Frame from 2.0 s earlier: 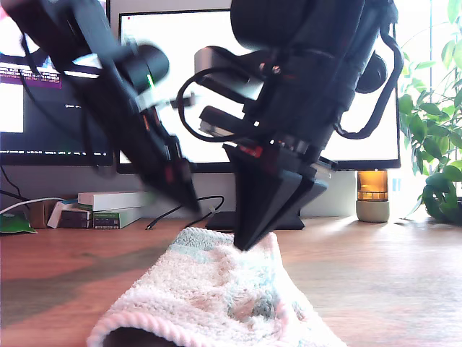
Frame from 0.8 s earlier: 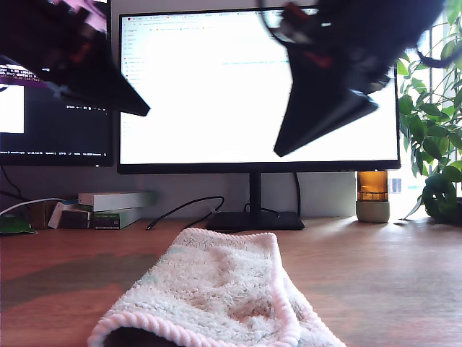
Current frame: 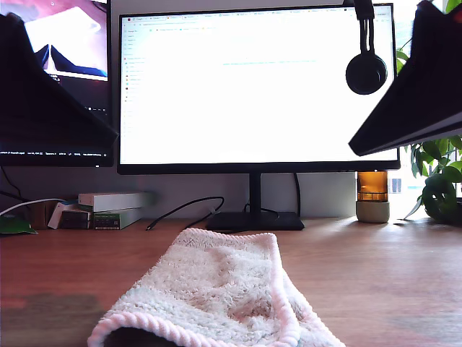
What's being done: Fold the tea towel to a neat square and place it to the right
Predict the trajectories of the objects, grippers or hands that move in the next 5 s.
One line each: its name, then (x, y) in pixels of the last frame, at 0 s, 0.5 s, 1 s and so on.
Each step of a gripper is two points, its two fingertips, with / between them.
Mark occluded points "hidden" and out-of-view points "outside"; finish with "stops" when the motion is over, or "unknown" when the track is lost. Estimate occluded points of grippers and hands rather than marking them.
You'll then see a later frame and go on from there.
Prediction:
pink fluffy tea towel: (220, 295) (220, 295) (220, 295) (221, 295) (222, 296) (223, 296) (224, 299) (228, 300) (242, 283) (256, 248) (254, 253)
left gripper: (118, 134)/(111, 145) (107, 171)/(89, 194) (95, 208)/(68, 242) (99, 239)/(63, 279) (112, 267)/(68, 307) (125, 294)/(74, 336) (125, 321)/(89, 346) (129, 326)/(118, 332) (181, 241)/(173, 255) (212, 161)/(215, 184) (205, 162)/(207, 188)
right gripper: (350, 145)/(358, 155) (345, 162)/(354, 173) (340, 180)/(350, 191) (339, 191)/(349, 202) (339, 198)/(349, 209) (340, 204)/(350, 216) (340, 208)/(351, 224) (332, 207)/(346, 230) (298, 194)/(311, 222) (281, 189)/(284, 212) (301, 235)/(298, 262)

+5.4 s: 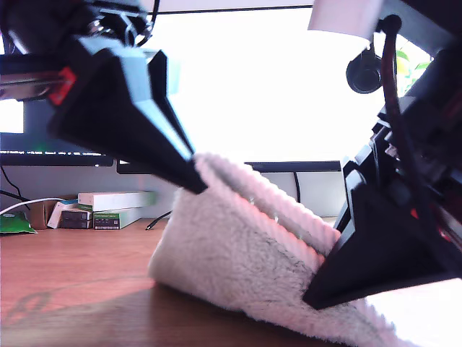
pink fluffy tea towel: (253, 257) (267, 252) (289, 242) (282, 278) (245, 271) (240, 275) (239, 278) (239, 281) stops
left gripper: (199, 163)/(201, 190) (150, 185)/(146, 220) (114, 199)/(100, 240) (139, 197)/(133, 226) (165, 178)/(163, 189) (186, 224)/(180, 233) (183, 220)/(177, 228) (181, 217)/(175, 223) (175, 208)/(171, 213) (169, 168)/(163, 174) (165, 168)/(160, 175)
right gripper: (316, 272)/(309, 302) (325, 211)/(325, 241) (358, 163)/(362, 194) (334, 220)/(332, 250) (294, 226)/(295, 239) (283, 231)/(284, 240) (283, 236)/(284, 244) (282, 241)/(285, 247) (266, 199)/(271, 203) (266, 196)/(277, 198) (248, 146)/(255, 151)

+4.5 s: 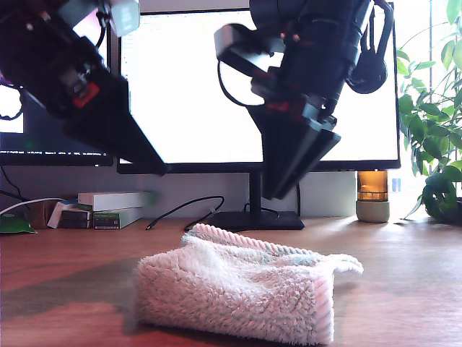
pink fluffy tea towel: (238, 283) (238, 283) (238, 283) (238, 283) (237, 283) (239, 282) (239, 283) (239, 283) (287, 274) (355, 261) (437, 256)
left gripper: (169, 168)/(163, 174) (165, 168)/(160, 175) (179, 193)/(174, 199) (196, 226)/(191, 233) (189, 272)/(184, 278) (193, 269)/(188, 276) (181, 175)/(176, 181) (128, 115)/(122, 122) (100, 96)/(93, 103) (85, 89)/(79, 97) (78, 82)/(72, 91)
right gripper: (266, 196)/(277, 198) (248, 146)/(255, 151) (235, 184)/(241, 189) (227, 238)/(232, 244) (240, 270)/(245, 275) (258, 270)/(266, 277) (227, 229)/(234, 234) (225, 224)/(232, 229) (272, 253)/(279, 257) (336, 249)/(344, 253) (418, 251)/(428, 254)

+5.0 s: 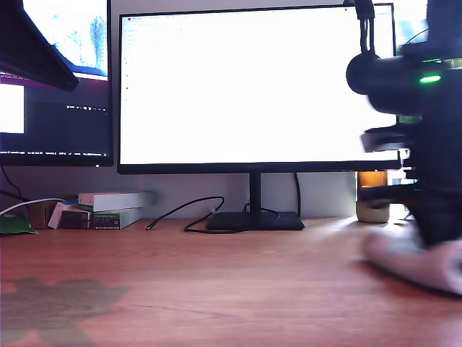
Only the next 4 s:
pink fluffy tea towel: (448, 257) (461, 260) stops
left gripper: (79, 82)/(72, 90) (82, 77)/(75, 85) (91, 59)/(85, 67) (107, 20)/(102, 30) outside outside outside outside outside
right gripper: (430, 252)/(440, 255) outside outside (424, 93)/(429, 95) outside outside outside outside outside

